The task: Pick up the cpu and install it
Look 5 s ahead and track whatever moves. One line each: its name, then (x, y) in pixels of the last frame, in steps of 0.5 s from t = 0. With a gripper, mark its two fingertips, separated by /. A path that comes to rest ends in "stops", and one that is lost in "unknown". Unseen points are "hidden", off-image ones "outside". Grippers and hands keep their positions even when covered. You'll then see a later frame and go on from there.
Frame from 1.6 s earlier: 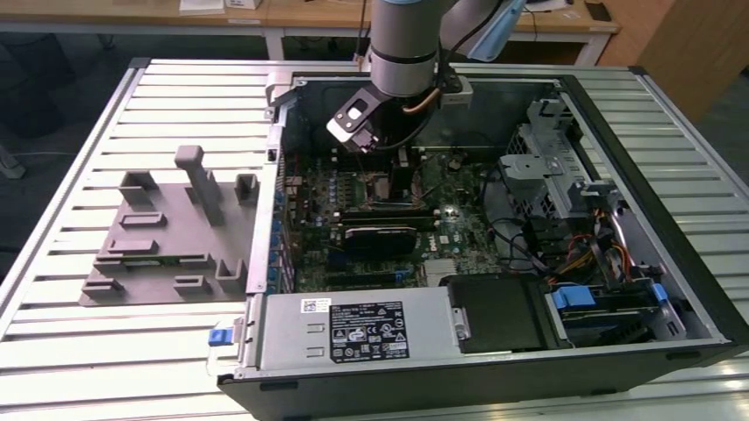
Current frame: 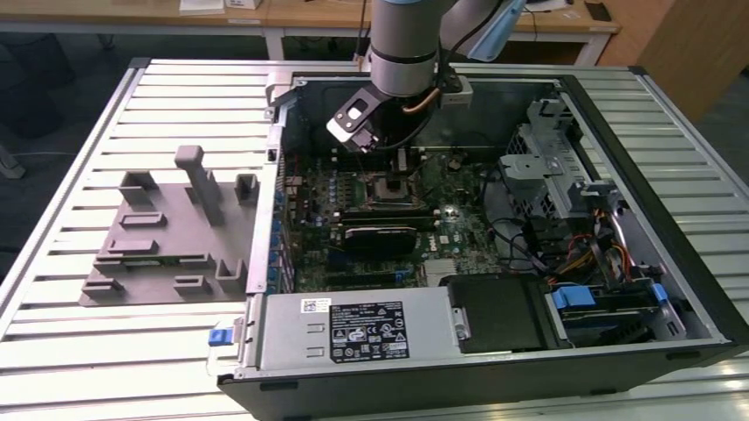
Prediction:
gripper: (392, 192)/(391, 188) (391, 190)/(391, 190) (391, 190)/(391, 189) (391, 190)/(391, 189) (391, 189)/(391, 189) (392, 184)/(392, 184) (393, 179)/(393, 178) stops

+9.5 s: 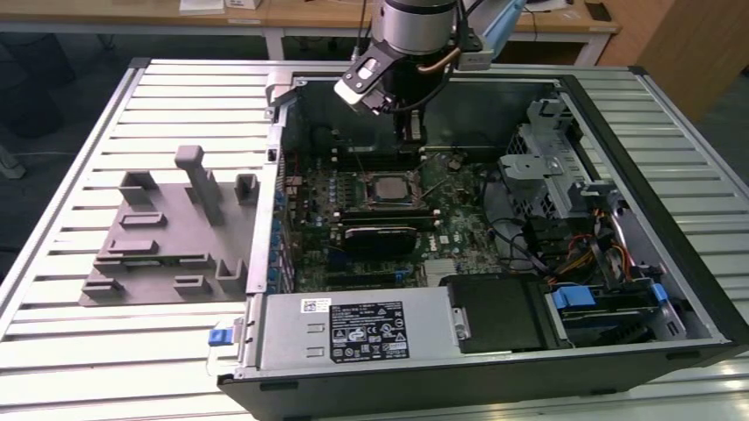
gripper: (401, 166)/(400, 165) (405, 165)/(405, 165) (409, 165)/(409, 165) (411, 165)/(411, 165) (413, 165)/(413, 165) (417, 165)/(417, 165) (420, 165)/(420, 165) (425, 165)/(425, 165) (427, 165)/(427, 164) (429, 164)/(429, 164) (433, 164)/(433, 164)

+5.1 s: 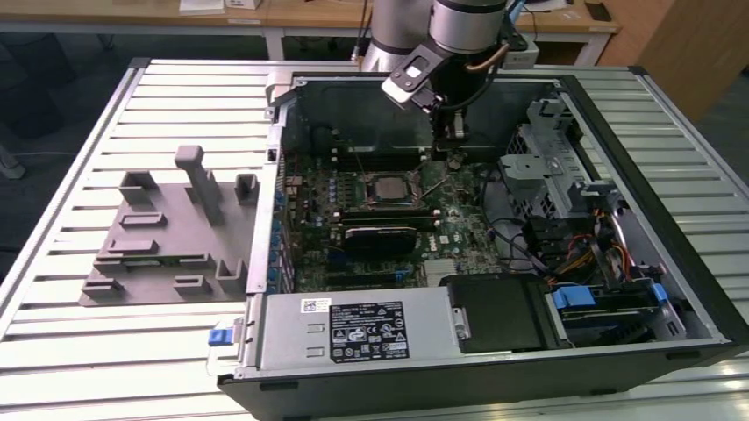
gripper: (434, 164)/(434, 164) (440, 164)/(440, 164) (445, 164)/(445, 164) (449, 164)/(449, 164) (452, 164)/(452, 164) (454, 165)/(454, 165) (453, 169)/(453, 169) (452, 172)/(452, 172) (452, 172)/(452, 172) (450, 172)/(450, 172) (445, 172)/(445, 172)

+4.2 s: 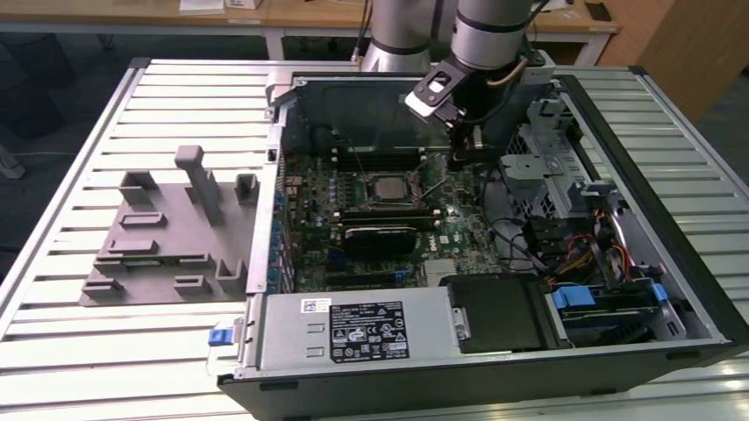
metal CPU socket retention bracket: (432, 175) (430, 175) (427, 174) (422, 172) (413, 171) (404, 174) (397, 177) (394, 182) (391, 187) stops
gripper: (451, 172)/(451, 172) (448, 172)/(448, 172) (443, 172)/(443, 172) (437, 172)/(437, 172) (430, 173)/(430, 172) (423, 173)/(423, 172) (418, 173)/(418, 172) (418, 173)/(418, 172) (412, 173)/(412, 173) (406, 174)/(406, 173) (401, 174)/(401, 174)

